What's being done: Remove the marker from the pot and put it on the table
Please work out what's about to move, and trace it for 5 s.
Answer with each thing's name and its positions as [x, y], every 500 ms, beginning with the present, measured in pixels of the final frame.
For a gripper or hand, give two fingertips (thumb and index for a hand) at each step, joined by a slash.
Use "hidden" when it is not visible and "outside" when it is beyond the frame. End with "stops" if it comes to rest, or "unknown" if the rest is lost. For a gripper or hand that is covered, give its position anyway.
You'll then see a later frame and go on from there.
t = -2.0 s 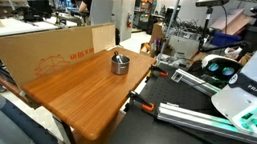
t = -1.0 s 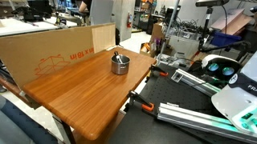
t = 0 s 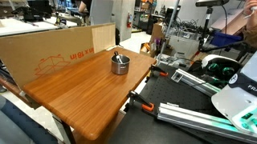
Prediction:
white and black VR headset: [222, 67] [222, 67] [222, 67] [222, 67] [222, 67] [222, 67] [221, 67] [224, 61] [233, 51] [229, 56] [226, 61]
white VR controller: [255, 6] [243, 11] [231, 21] [221, 28] [213, 34] [205, 38] [203, 46] [210, 63] [218, 70] [209, 68] [199, 67]
human hand on the left: [252, 2]/[248, 3] [241, 8]/[236, 10] [227, 18]/[222, 20] [217, 25]/[212, 27] [209, 32]/[204, 33] [202, 35]/[197, 36] [198, 39]/[194, 40] outside [218, 68]/[214, 71] [209, 68]/[205, 71] [201, 68]/[196, 71]
human hand on the right: outside outside outside outside outside [241, 66]/[237, 62] [239, 65]/[236, 60] [242, 62]/[239, 54] [253, 56]/[253, 47] [248, 59]/[247, 50] [243, 62]/[241, 54]
gripper: outside [172, 0]/outside [163, 26]/[149, 28] [154, 41]/[141, 45] [147, 45]/[133, 50] [148, 53]/[134, 58] stops

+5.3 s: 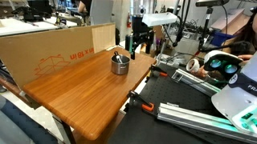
white and black VR headset: [224, 64] [214, 65] [210, 65] stops
white VR controller: [194, 66] [190, 65] [189, 66] hidden hidden [228, 25] [239, 16] [248, 9] [244, 10] [240, 11] [236, 12]
human hand on the left: [196, 68]/[191, 71] [192, 68]/[188, 70] outside outside outside [225, 25]/[220, 26] [236, 16]/[232, 18] [245, 8]/[240, 9] [240, 10]/[235, 11] [236, 11]/[231, 11] [232, 12]/[227, 12]
human hand on the right: [240, 64]/[238, 56] [227, 67]/[224, 57] [223, 66]/[219, 56] [233, 59]/[230, 48] [246, 51]/[243, 39] [238, 54]/[234, 55] [235, 65]/[231, 66] [234, 73]/[229, 74] [234, 72]/[231, 71] [233, 74]/[229, 74] [231, 76]/[227, 78]
gripper: [147, 53]/[133, 59] [147, 53]/[133, 59] [147, 53]/[133, 59] [147, 53]/[133, 59] [147, 53]/[133, 59] [147, 53]/[133, 59] [147, 53]/[133, 59] [147, 53]/[133, 59] [147, 53]/[134, 59] [140, 51]/[127, 55] [133, 58]/[120, 61]

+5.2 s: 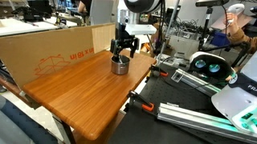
black and white marker: [120, 61] [120, 61] [120, 61] [121, 61] [122, 61] [121, 58] [123, 46] [133, 43] [136, 50] [137, 57] [137, 60]
white VR controller: [234, 12] [236, 9] [235, 8] [233, 10] [234, 9] [232, 5] [224, 7] [217, 16] [214, 21] [211, 26] [210, 27]
human hand on the left: [231, 12]/[225, 12] [233, 9]/[227, 9] [232, 9]/[226, 9] [229, 11]/[224, 11] [230, 9]/[225, 10] [230, 4]/[225, 6] [224, 6]/[219, 8] [216, 17]/[211, 18] [212, 23]/[207, 24] [210, 27]/[205, 28] [209, 28]/[203, 28]
gripper: [131, 57]/[117, 61] [128, 55]/[115, 59] [125, 53]/[111, 56] [124, 55]/[115, 57] [122, 55]/[118, 56] [121, 54]/[118, 54] [121, 38]/[118, 39] [134, 37]/[131, 37] [136, 50]/[133, 51] [136, 55]/[133, 56] [136, 57]/[131, 58]

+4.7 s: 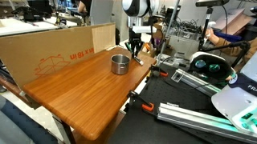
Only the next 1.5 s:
white VR controller: [210, 27] [210, 26] [213, 22] [221, 9]
human hand on the left: [209, 29]/[204, 29] [208, 28]/[203, 28] [211, 24]/[206, 25] [219, 11]/[214, 12]
gripper: [136, 57]/[133, 57] [136, 57]/[129, 58] [137, 54]/[126, 57] [129, 48]/[117, 50]

